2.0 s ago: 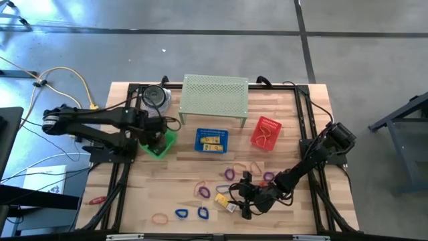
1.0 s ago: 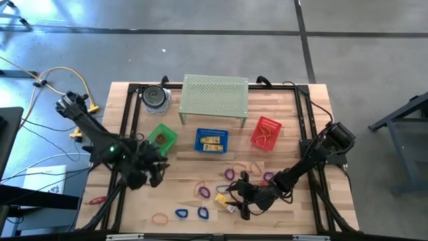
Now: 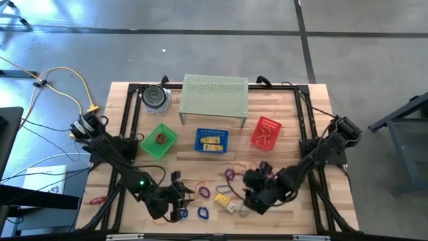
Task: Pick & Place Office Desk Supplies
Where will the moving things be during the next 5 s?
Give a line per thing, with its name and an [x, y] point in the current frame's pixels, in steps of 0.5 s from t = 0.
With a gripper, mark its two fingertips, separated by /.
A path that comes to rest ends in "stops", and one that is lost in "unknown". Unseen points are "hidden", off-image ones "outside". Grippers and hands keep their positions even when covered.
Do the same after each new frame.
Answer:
robot's left gripper: [196, 194]/[196, 201] [204, 205]/[203, 211] [204, 204]/[203, 211] [203, 206]/[202, 212] [205, 202]/[204, 209] stops
robot's right gripper: [243, 186]/[248, 176] [259, 179]/[267, 173] [256, 168]/[265, 164] [254, 165]/[262, 162] [254, 164]/[263, 161] [258, 163]/[260, 161] [259, 164]/[259, 164] [260, 161]/[260, 161] [273, 141]/[273, 141] [273, 133]/[273, 133] [269, 130]/[270, 130]

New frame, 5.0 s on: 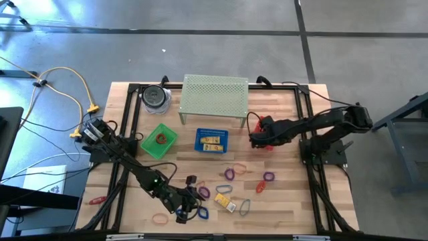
blue hair tie: [182, 214] [182, 214] [182, 214] [182, 214] [182, 214] [182, 214] hidden hidden hidden [177, 180] [161, 140]
robot's left gripper: [205, 201]/[204, 208] [205, 201]/[204, 208] [208, 194]/[206, 200] [192, 203]/[190, 210] [180, 206]/[179, 213] [182, 206]/[181, 212] [181, 209]/[180, 215] [180, 212]/[180, 213] [178, 208]/[178, 208] [178, 174]/[178, 174] [156, 139]/[156, 140]
robot's right gripper: [269, 130]/[270, 130] [264, 127]/[272, 123] [251, 144]/[258, 136] [248, 161]/[254, 152] [247, 170]/[252, 161] [247, 172]/[252, 162] [247, 172]/[252, 163] [247, 172]/[252, 163] [246, 174]/[251, 165] [236, 187]/[240, 177] [233, 194]/[235, 183]

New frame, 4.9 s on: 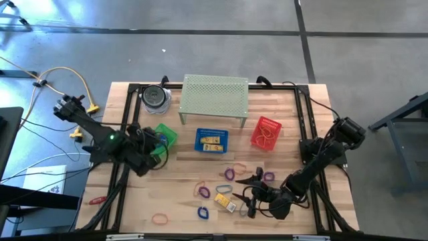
blue hair tie: [162, 140] [158, 142] hidden hidden hidden [154, 147] stops
robot's left gripper: [158, 141]/[158, 141] [152, 140]/[153, 141] [153, 140]/[153, 141] [155, 140]/[159, 143] [170, 147]/[172, 151] [190, 176]/[190, 181] [199, 192]/[198, 197] [195, 200]/[194, 205] [193, 204]/[192, 209] [193, 204]/[192, 209] [195, 201]/[194, 206]
robot's right gripper: [233, 193]/[235, 182] [234, 195]/[236, 185] [233, 194]/[235, 183] [233, 195]/[235, 184] [233, 194]/[235, 183] [233, 195]/[235, 184] [234, 206]/[234, 195] [232, 218]/[230, 207] [236, 210]/[235, 200] [241, 204]/[242, 194] [250, 207]/[252, 198]

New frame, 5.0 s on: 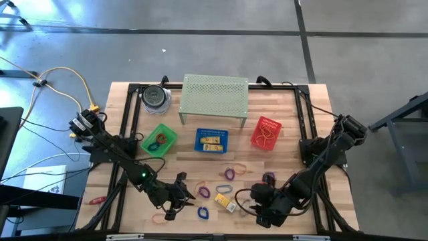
purple hair tie: [269, 177] [269, 177] [269, 177] hidden hidden hidden hidden hidden hidden hidden [236, 188]
robot's right gripper: [250, 207]/[252, 198] [266, 203]/[271, 196] [273, 187]/[280, 182] [272, 175]/[278, 170] [270, 172]/[276, 168] [269, 175]/[274, 171] [269, 173]/[269, 173] [268, 172]/[268, 172] [254, 173]/[255, 173] [239, 183]/[239, 183] [238, 183]/[238, 183]

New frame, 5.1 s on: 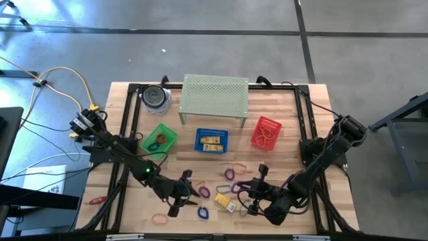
purple hair tie: [236, 188] [230, 188] [223, 188] [218, 188] [218, 187] [219, 188] [212, 184] [197, 171] [181, 158] hidden hidden
robot's left gripper: [200, 198]/[198, 205] [208, 192]/[206, 202] [216, 189]/[214, 198] [219, 187]/[217, 197] [219, 187]/[218, 193] [218, 188]/[218, 189] [218, 188]/[218, 188] [210, 188]/[210, 188] [184, 161]/[184, 161] [161, 139]/[162, 139] [156, 139]/[157, 140]
robot's right gripper: [238, 183]/[238, 183] [233, 182]/[233, 182] [221, 184]/[221, 184] [219, 184]/[219, 184] [219, 185]/[219, 185] [219, 187]/[219, 186] [219, 195]/[221, 187] [222, 206]/[224, 193] stops

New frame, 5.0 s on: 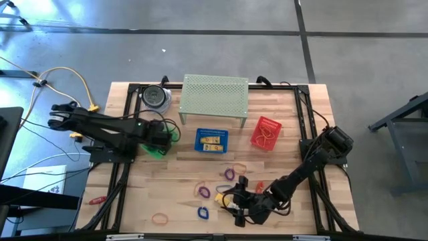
robot's left gripper: [156, 139]/[157, 140] [154, 143]/[157, 144] [152, 140]/[157, 143] [181, 160]/[183, 165] [192, 177]/[193, 183] [197, 182]/[198, 188] [196, 181]/[197, 187] [194, 184]/[194, 184] [195, 185]/[195, 185] [207, 191]/[207, 191] [209, 188]/[209, 188]
robot's right gripper: [221, 206]/[223, 193] [221, 206]/[223, 193] [221, 206]/[223, 193] [221, 206]/[223, 193] [222, 206]/[224, 193] [222, 205]/[224, 192] [222, 205]/[224, 192] [222, 205]/[224, 192] [222, 205]/[224, 192] [219, 197]/[223, 185] [215, 190]/[220, 180]

